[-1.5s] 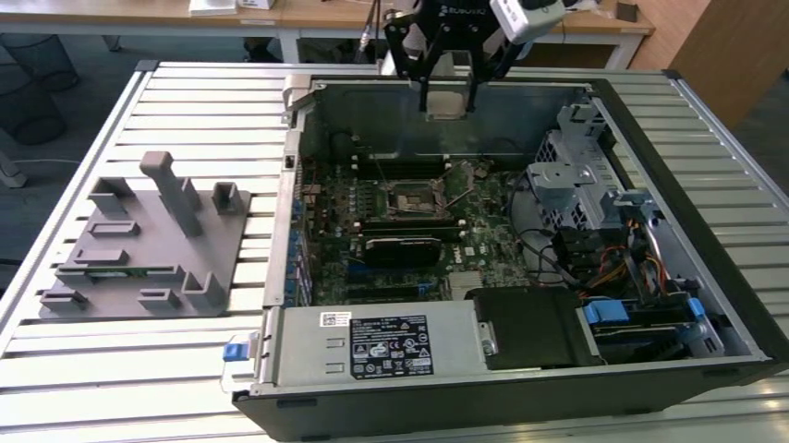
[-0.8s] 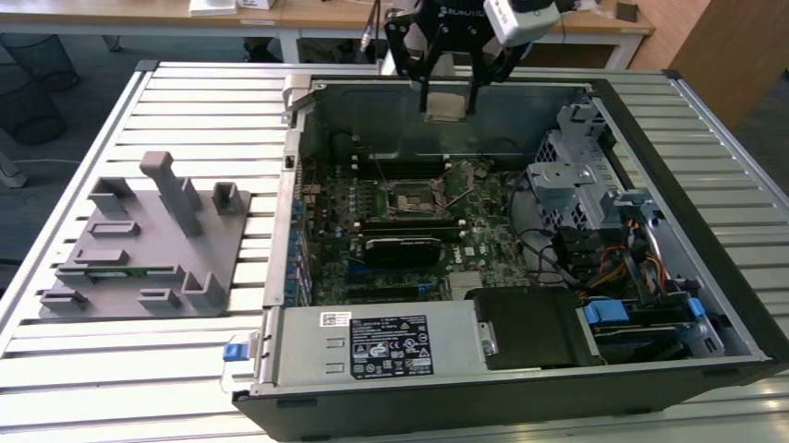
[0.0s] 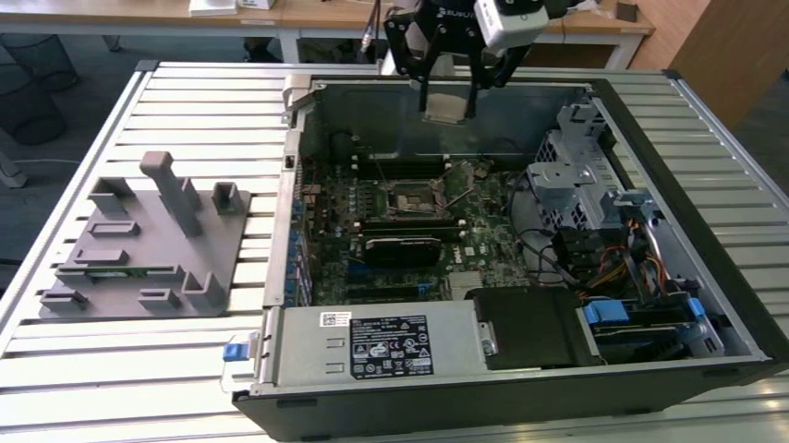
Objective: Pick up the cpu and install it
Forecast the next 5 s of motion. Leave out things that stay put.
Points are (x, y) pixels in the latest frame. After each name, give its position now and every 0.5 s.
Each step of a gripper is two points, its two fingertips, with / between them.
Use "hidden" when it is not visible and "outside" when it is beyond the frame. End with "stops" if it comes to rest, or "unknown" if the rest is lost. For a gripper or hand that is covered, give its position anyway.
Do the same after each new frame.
gripper: (463, 121)/(424, 117) (463, 123)/(424, 117) (463, 124)/(425, 117) (463, 126)/(425, 117) (462, 128)/(426, 117) (462, 130)/(426, 118) (461, 132)/(427, 118) (460, 134)/(427, 119) stops

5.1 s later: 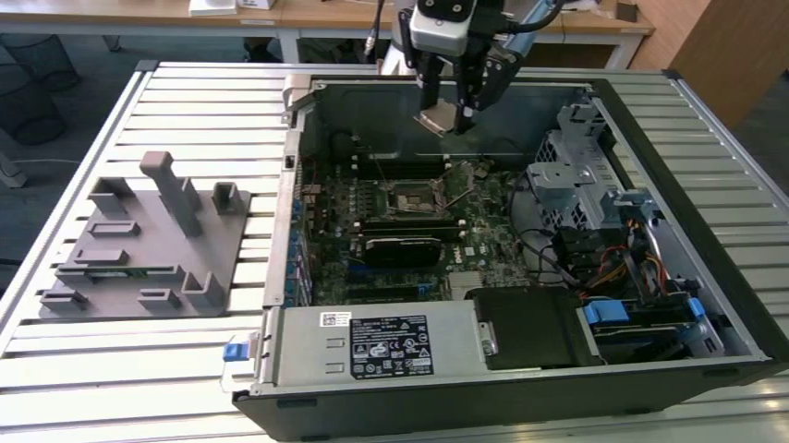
gripper: (457, 138)/(429, 119) (455, 139)/(430, 119) (454, 140)/(431, 120) (453, 142)/(432, 120) (451, 143)/(432, 120) (449, 144)/(433, 121) (447, 145)/(434, 121) (445, 146)/(436, 122) stops

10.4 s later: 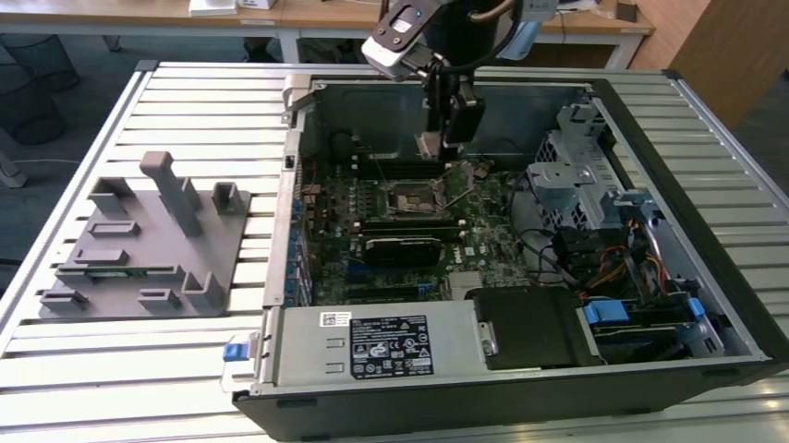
silver square cpu: (438, 144) (438, 146) (438, 147) (438, 149) (437, 152) (434, 153) (430, 155) (427, 156) (425, 157) stops
gripper: (444, 167)/(435, 143) (444, 168)/(434, 145) (445, 169)/(433, 146) (445, 171)/(433, 148) (445, 172)/(432, 149) (443, 174)/(431, 151) (438, 176)/(428, 152) (433, 176)/(424, 153) (431, 177)/(424, 154) stops

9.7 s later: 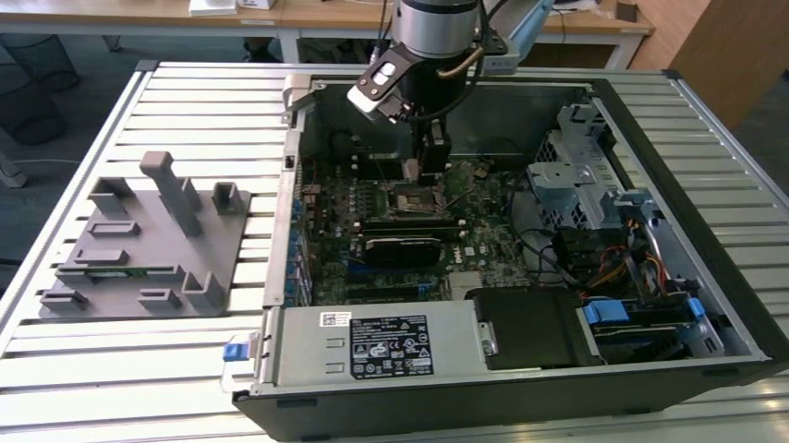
silver square cpu: (418, 171) (418, 173) (418, 174) (418, 175) (417, 177) (416, 180) (415, 183) (414, 185) stops
gripper: (424, 191)/(419, 169) (424, 193)/(419, 171) (424, 195)/(418, 173) (424, 195)/(418, 173) (424, 197)/(418, 175) (423, 201)/(418, 179) (422, 204)/(416, 182) stops

